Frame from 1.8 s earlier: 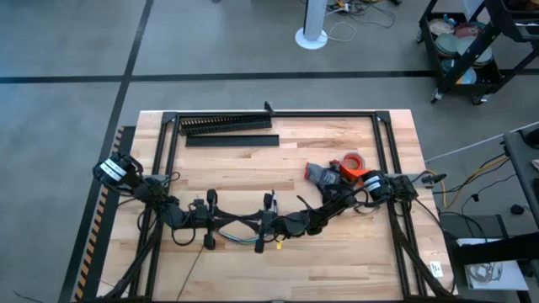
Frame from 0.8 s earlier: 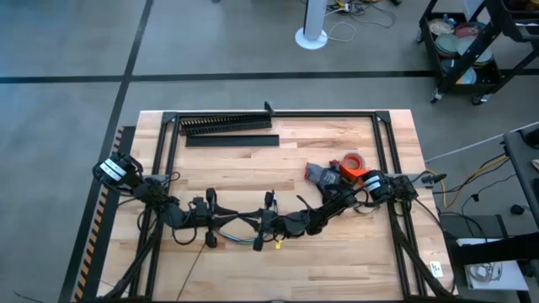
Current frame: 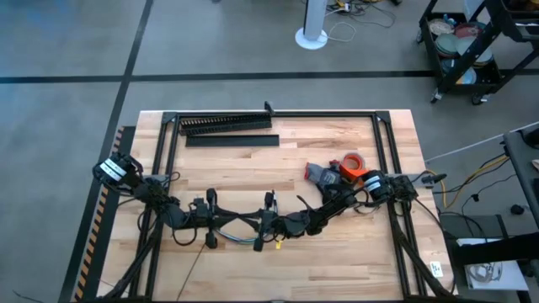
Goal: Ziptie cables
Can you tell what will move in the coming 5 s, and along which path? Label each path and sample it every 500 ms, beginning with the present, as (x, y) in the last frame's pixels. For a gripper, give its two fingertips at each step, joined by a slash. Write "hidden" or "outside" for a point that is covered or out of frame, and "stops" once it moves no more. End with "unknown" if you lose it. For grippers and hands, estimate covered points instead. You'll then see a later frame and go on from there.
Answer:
black zip tie: (251, 222) (251, 223) (251, 223) (251, 223) (251, 223) (251, 222) (251, 222) (254, 223) (256, 224) (259, 225) (262, 226)
right gripper: (237, 217)/(237, 215) (237, 218)/(237, 215) (237, 218)/(237, 216) (237, 218)/(237, 216) (237, 217)/(237, 215) (237, 216)/(237, 214) (237, 217)/(237, 214) (235, 221)/(237, 212) (249, 228)/(252, 218) (266, 237)/(270, 226) (285, 245)/(289, 234)

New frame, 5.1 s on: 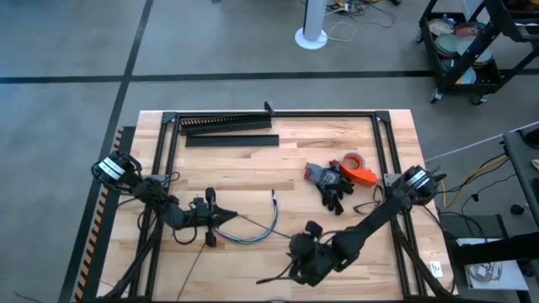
left gripper: (237, 212)/(237, 215) (242, 217)/(242, 219) (246, 220)/(246, 222) (247, 221)/(247, 223) stops
right gripper: (289, 247)/(294, 235) (296, 245)/(300, 232) (301, 242)/(306, 229) (303, 238)/(309, 224) (301, 233)/(308, 219) (298, 228)/(305, 215) (295, 227)/(302, 215) (292, 227)/(297, 220) (291, 227)/(294, 225) (291, 227)/(293, 226) (283, 225)/(285, 223)

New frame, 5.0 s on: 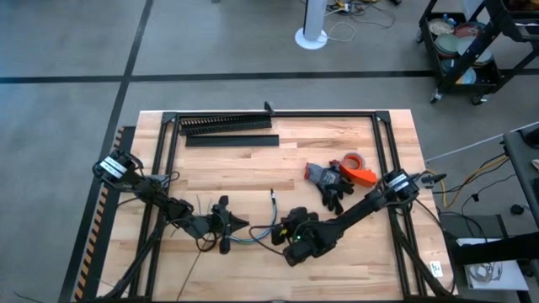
black zip tie: (269, 230) (265, 228) (263, 224) (262, 220) stops
left gripper: (249, 222)/(249, 225) (252, 220)/(252, 222) (253, 213)/(253, 216) (254, 208)/(254, 211) (254, 206)/(254, 209) (253, 205)/(253, 207) (253, 205)/(253, 207) (254, 205)/(254, 208) (255, 208)/(255, 211) (256, 212)/(255, 215) (257, 214)/(256, 217)
right gripper: (283, 225)/(285, 223) (271, 225)/(273, 222) (268, 222)/(269, 220) (268, 217)/(270, 216) (270, 213)/(273, 212) stops

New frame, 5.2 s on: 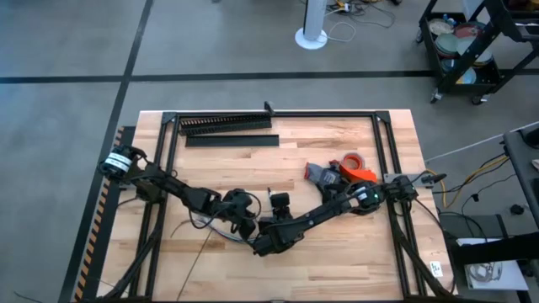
right gripper: (268, 212)/(270, 212) (267, 214)/(270, 214) (267, 214)/(269, 214) (267, 214)/(269, 214) (266, 214)/(269, 214) (265, 215)/(270, 215) (263, 217)/(273, 217) (262, 219)/(274, 219) (262, 221)/(274, 221) stops

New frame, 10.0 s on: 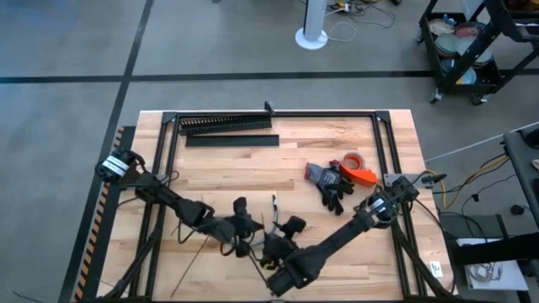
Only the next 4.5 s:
left gripper: (264, 226)/(264, 228) (259, 223)/(259, 226) (257, 226)/(258, 229) (257, 228)/(258, 231) (255, 229)/(256, 231) (254, 228)/(255, 231) (252, 221)/(252, 228) (253, 220)/(252, 227) (255, 223)/(254, 229) (258, 227)/(256, 230)
right gripper: (264, 233)/(267, 232) (261, 238)/(264, 237) (256, 235)/(264, 228) (254, 231)/(260, 225) stops

